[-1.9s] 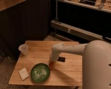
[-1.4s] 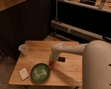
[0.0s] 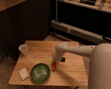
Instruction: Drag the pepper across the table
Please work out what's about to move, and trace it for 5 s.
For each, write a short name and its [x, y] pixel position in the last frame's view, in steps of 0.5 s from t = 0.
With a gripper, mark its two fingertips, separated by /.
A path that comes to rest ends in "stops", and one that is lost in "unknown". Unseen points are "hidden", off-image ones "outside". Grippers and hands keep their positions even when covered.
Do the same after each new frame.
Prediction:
red pepper: [54, 66] [55, 68] [55, 68] [56, 68] [56, 68] [56, 68] [56, 68] [56, 69] [57, 69] stops
robot's right gripper: [53, 64]/[53, 63] [54, 65]/[54, 65] [55, 65]/[54, 65] [55, 65]/[54, 65] [55, 65]/[54, 65] [55, 65]/[54, 65] [55, 65]/[55, 65] [55, 66]/[55, 65] stops

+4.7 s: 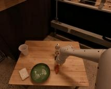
red pepper: [57, 69] [57, 69] [58, 69] [58, 69] [58, 70] [58, 70] [59, 70] [59, 71] [60, 71] [60, 71] [61, 72]
robot's right gripper: [56, 66]/[55, 66] [56, 66]/[56, 66] [57, 66]/[56, 66] [57, 66]/[56, 66] [57, 66]/[56, 66] [58, 66]/[57, 66] [58, 67]/[57, 67] [58, 67]/[58, 67] [59, 68]/[58, 67] [59, 68]/[58, 68] [60, 69]/[59, 69]

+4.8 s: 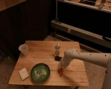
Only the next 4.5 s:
red pepper: [61, 72] [61, 72] [61, 73] [62, 73] [63, 74] stops
robot's right gripper: [60, 69]/[59, 68] [60, 69]/[59, 69] [61, 69]/[60, 69] [61, 70]/[60, 70] [61, 70]/[61, 70] [62, 71]/[61, 70] [62, 71]/[62, 71] stops

